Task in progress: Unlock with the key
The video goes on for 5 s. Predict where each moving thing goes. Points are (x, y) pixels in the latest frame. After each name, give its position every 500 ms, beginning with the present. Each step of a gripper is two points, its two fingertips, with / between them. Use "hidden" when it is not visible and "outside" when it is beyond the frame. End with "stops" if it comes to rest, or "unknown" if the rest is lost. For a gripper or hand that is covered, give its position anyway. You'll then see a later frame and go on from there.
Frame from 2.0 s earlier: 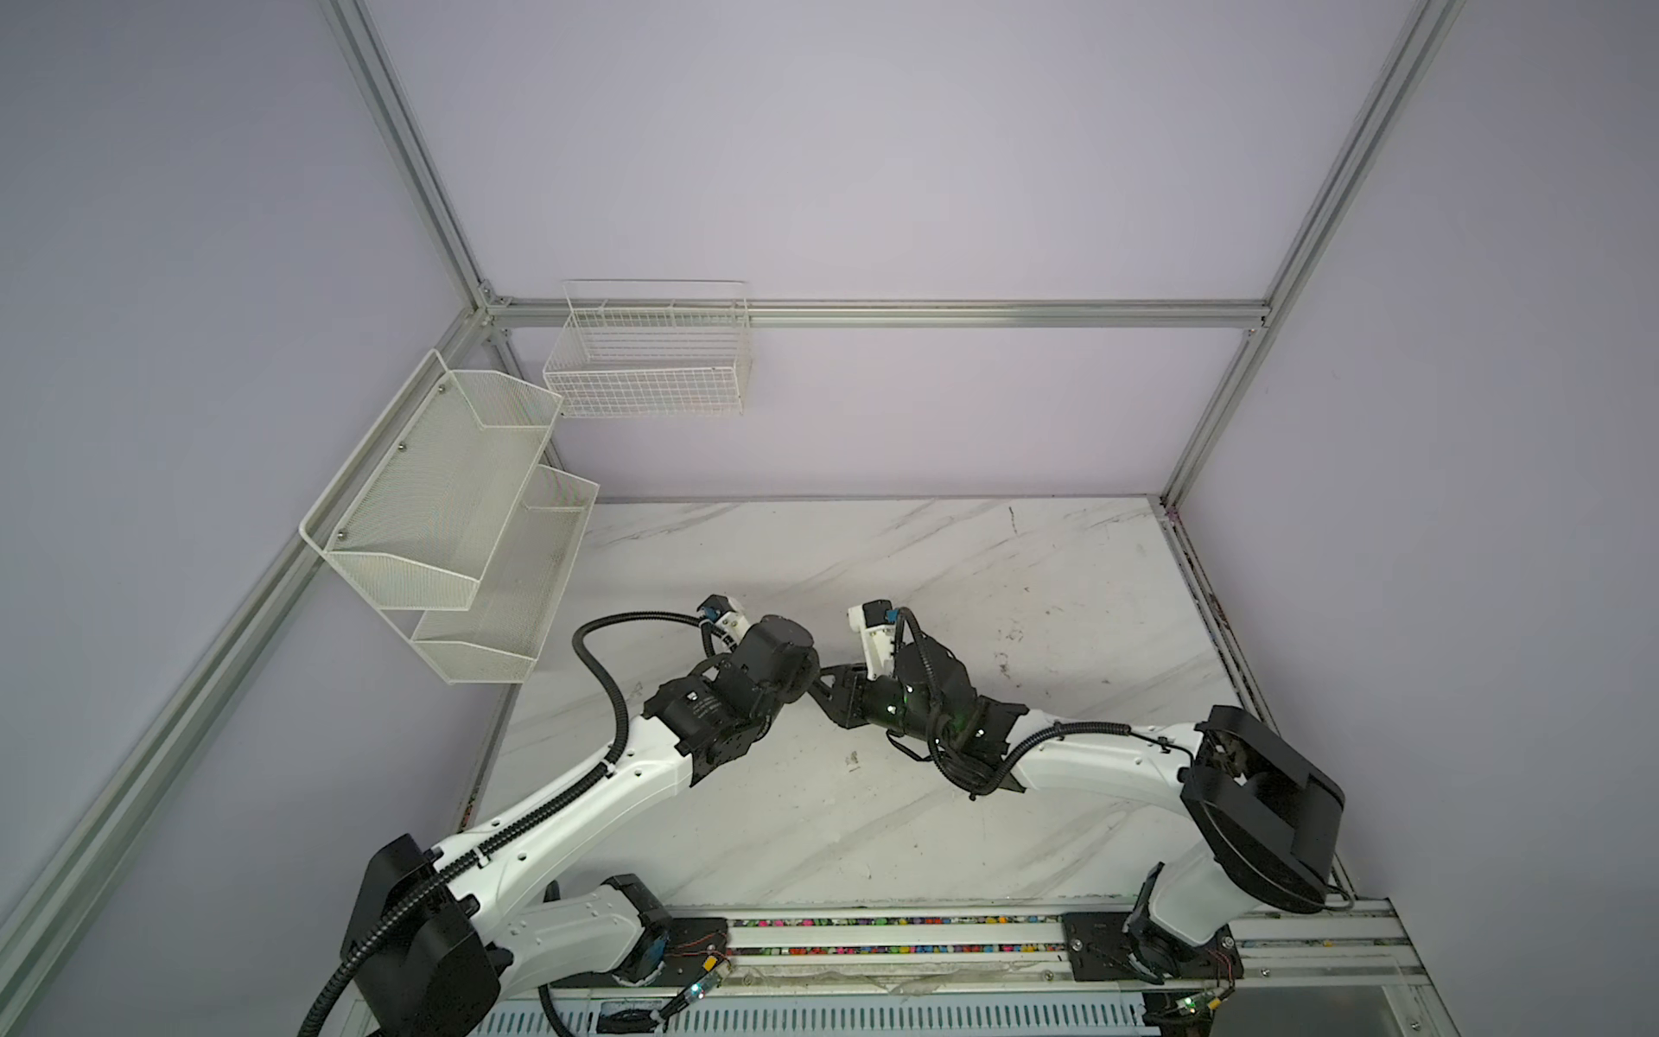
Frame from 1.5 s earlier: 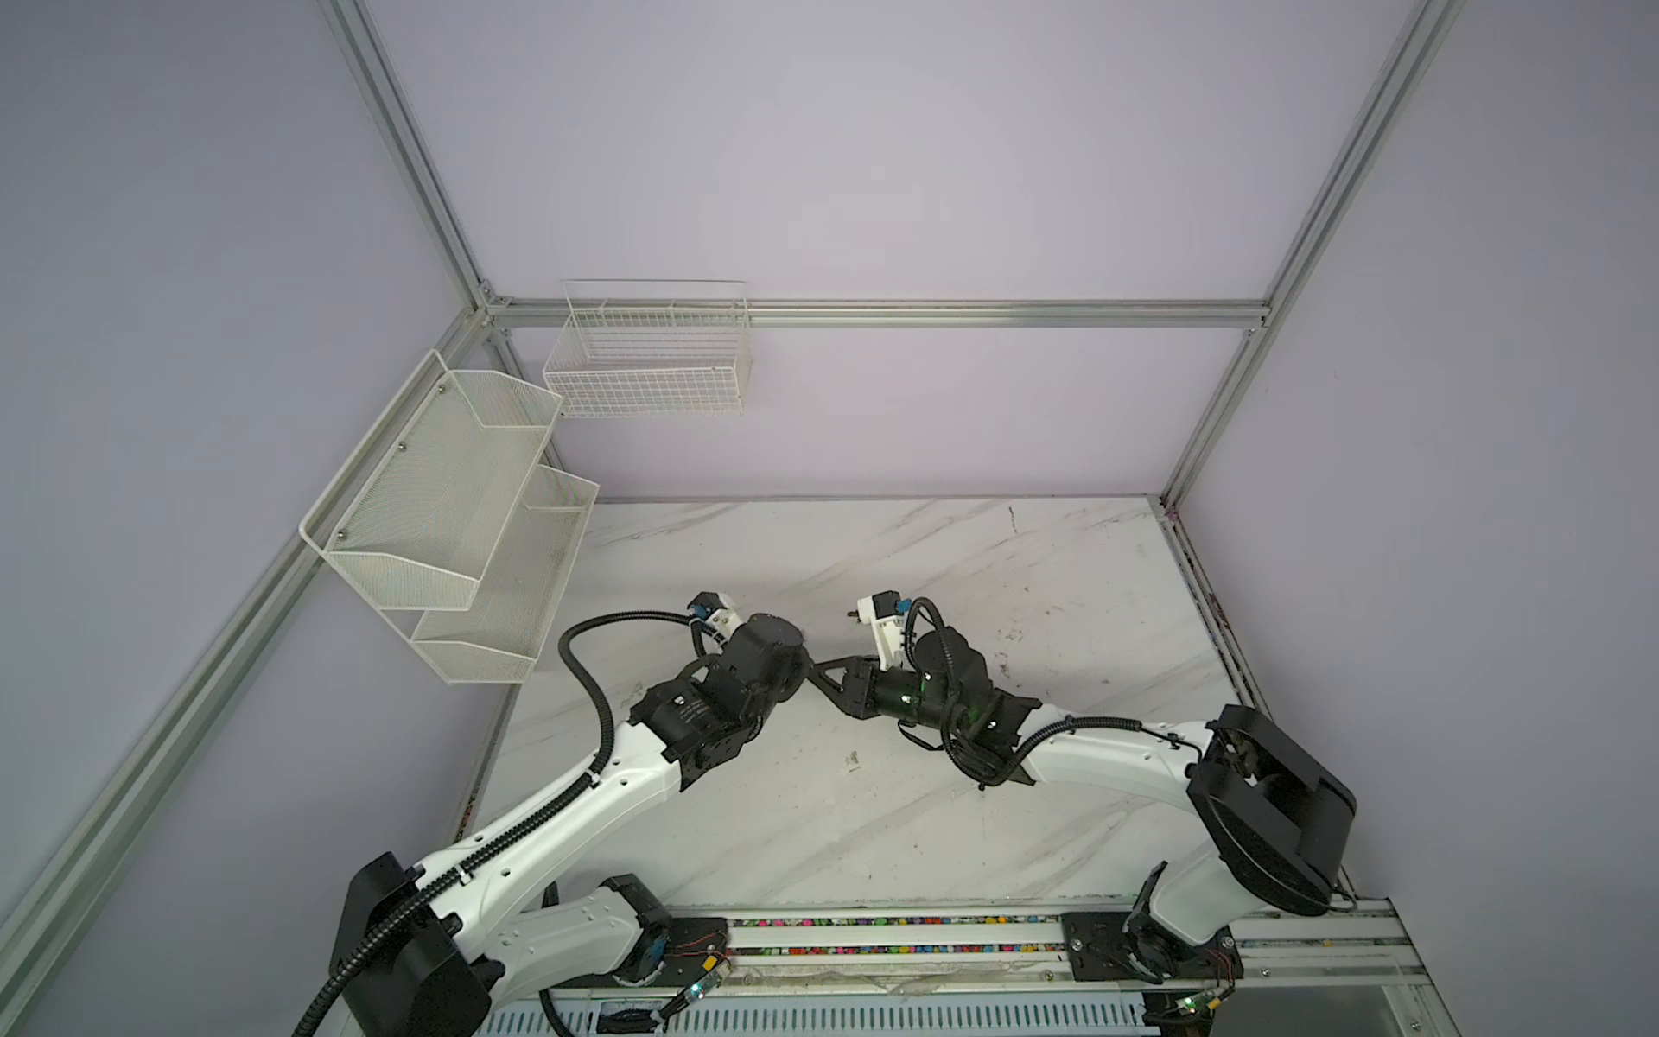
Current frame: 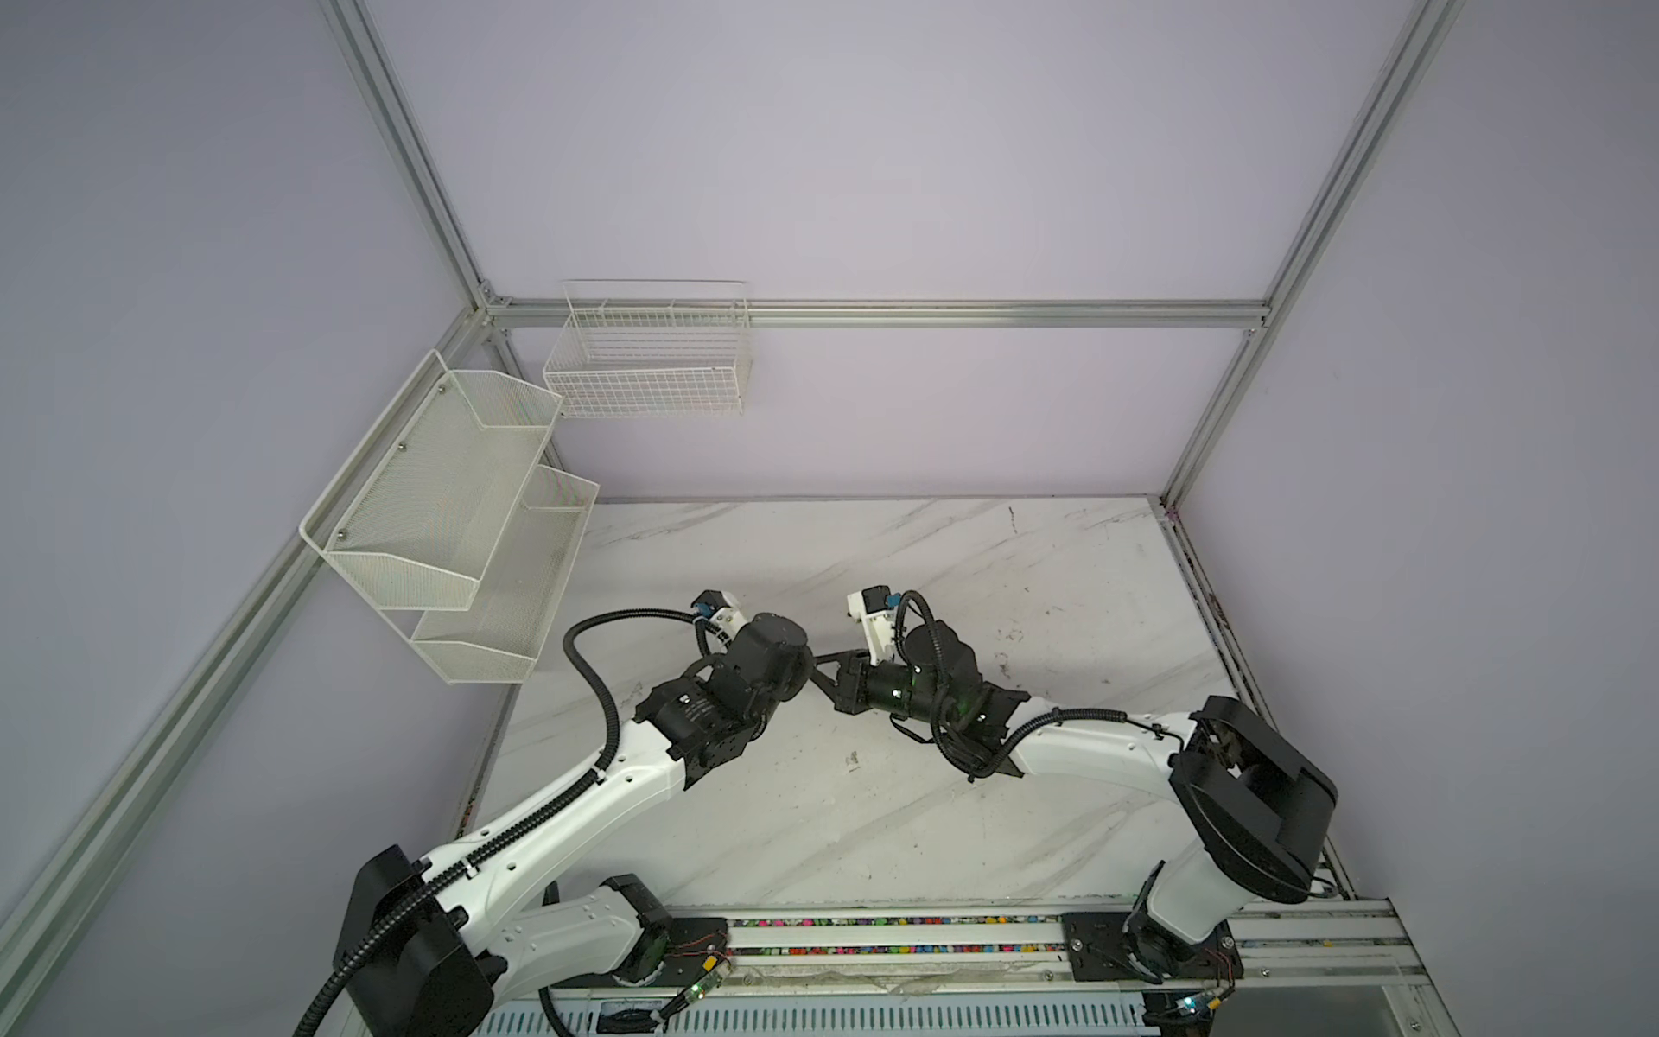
robot's left gripper: (782, 652)/(800, 637) (782, 649)/(801, 634) (783, 648)/(802, 632) (783, 638)/(800, 622) (795, 612)/(810, 596) (803, 608)/(817, 592) (805, 611)/(819, 595) (779, 634)/(798, 622) (785, 620)/(809, 622) (798, 620)/(821, 631) (798, 609)/(822, 621)
robot's right gripper: (803, 663)/(805, 663) (805, 657)/(812, 657) (803, 659)/(807, 659) (802, 647)/(803, 647) (810, 624)/(810, 624) (818, 621)/(818, 622) (820, 624)/(821, 625) (828, 637)/(837, 642) (846, 621)/(868, 621) (829, 590)/(859, 579) (815, 574)/(848, 561)

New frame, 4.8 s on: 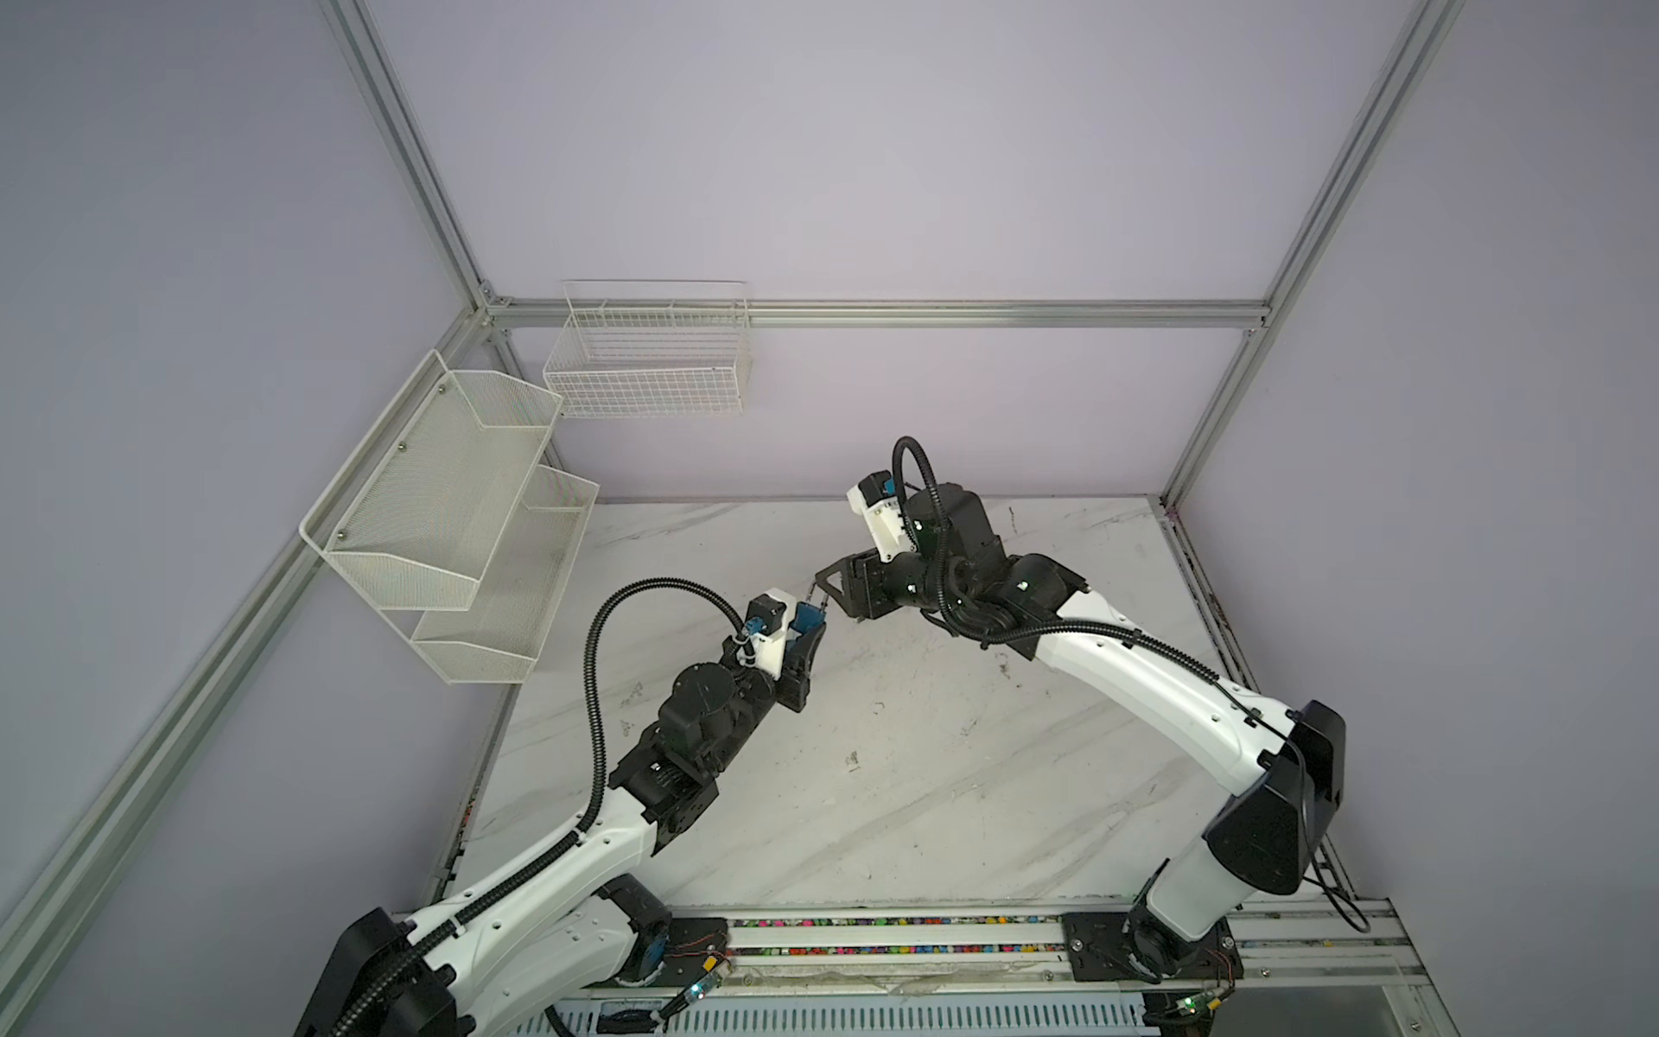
large blue padlock: (809, 612) (809, 615) (808, 618) (806, 624) (806, 631) (804, 635) (800, 646) (797, 687) hidden hidden hidden
robot's left gripper: (798, 612)/(822, 624) (797, 614)/(821, 627) (796, 614)/(820, 627) (791, 619)/(815, 633) (788, 626)/(811, 641) (786, 619)/(810, 633) (777, 645)/(801, 655) (776, 688)/(800, 688) (777, 745)/(801, 742) (784, 744)/(807, 740) (788, 737)/(811, 734)
robot's right gripper: (817, 579)/(850, 566) (816, 571)/(851, 559) (800, 581)/(836, 565) (807, 584)/(844, 570) (818, 589)/(855, 573) (837, 609)/(872, 593) (885, 581)/(924, 576) (872, 609)/(905, 612) (873, 602)/(903, 607) (885, 594)/(914, 600) (890, 591)/(917, 598)

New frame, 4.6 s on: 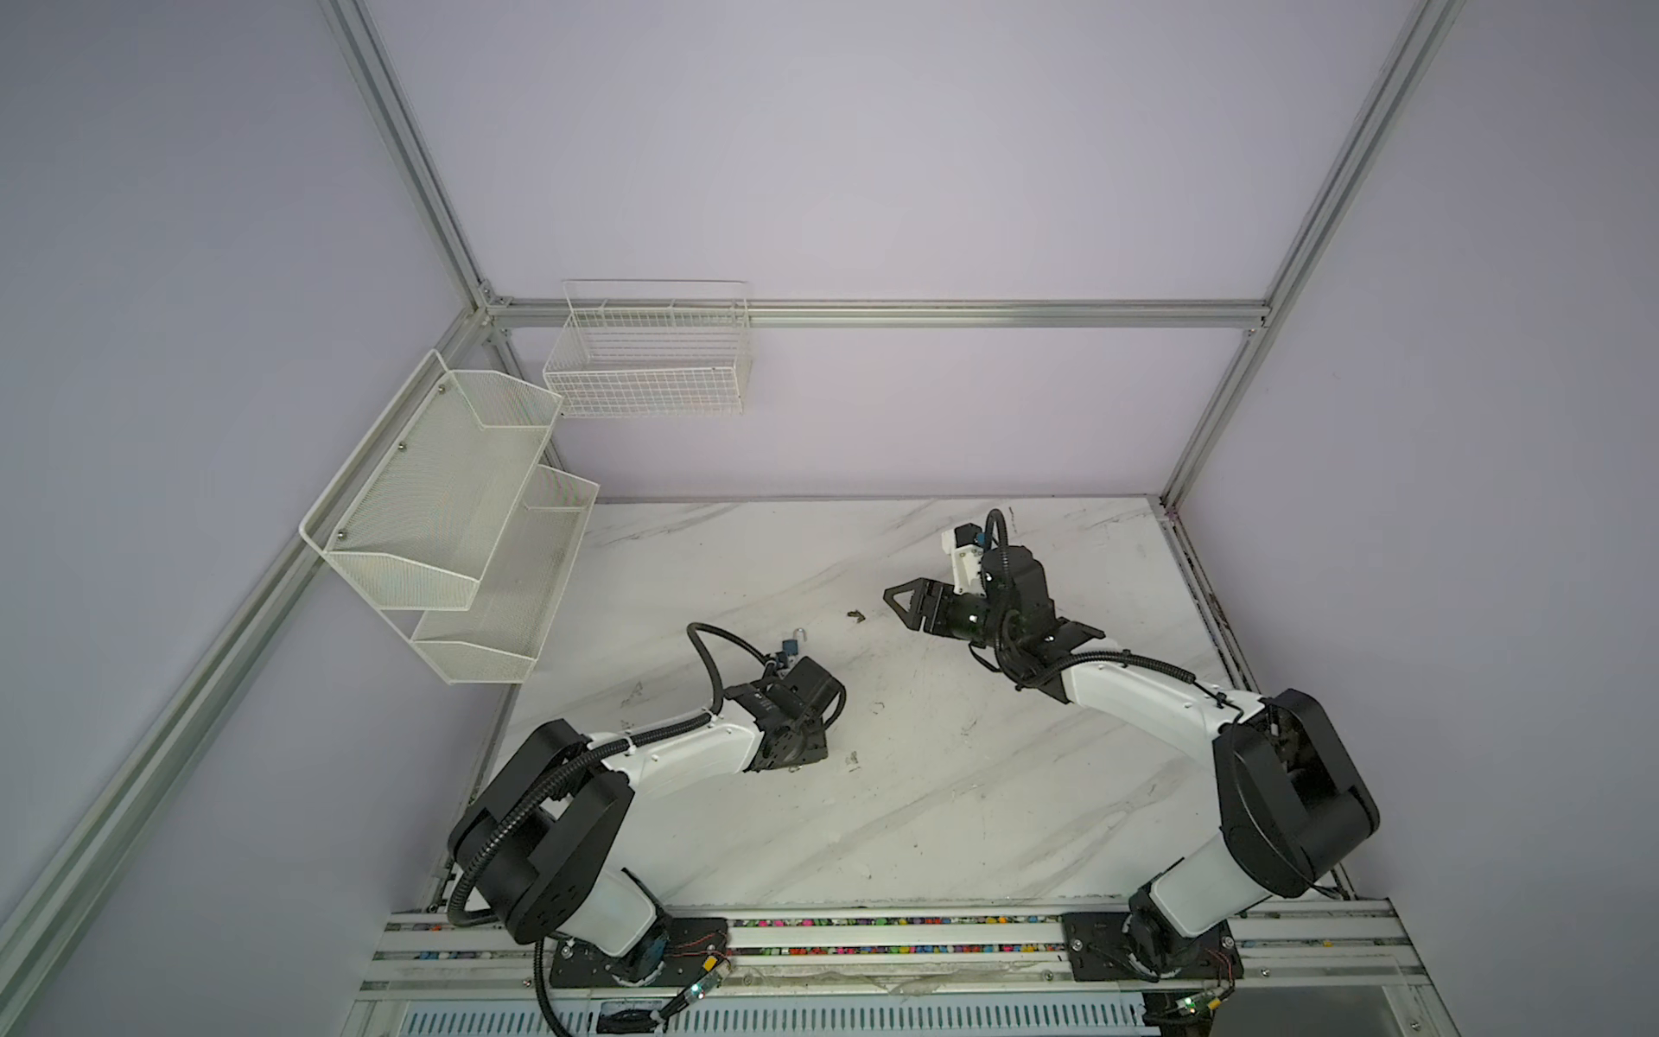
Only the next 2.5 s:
robot's left gripper: (784, 745)/(807, 741) (787, 736)/(809, 734) (767, 735)/(820, 734) (623, 636)/(691, 604) (596, 670)/(663, 650) (622, 651)/(688, 642)
robot's right gripper: (886, 594)/(915, 600) (891, 590)/(918, 598) (903, 579)/(929, 589) (1088, 502)/(1127, 541) (1112, 595)/(1168, 626) (1066, 591)/(1126, 602)

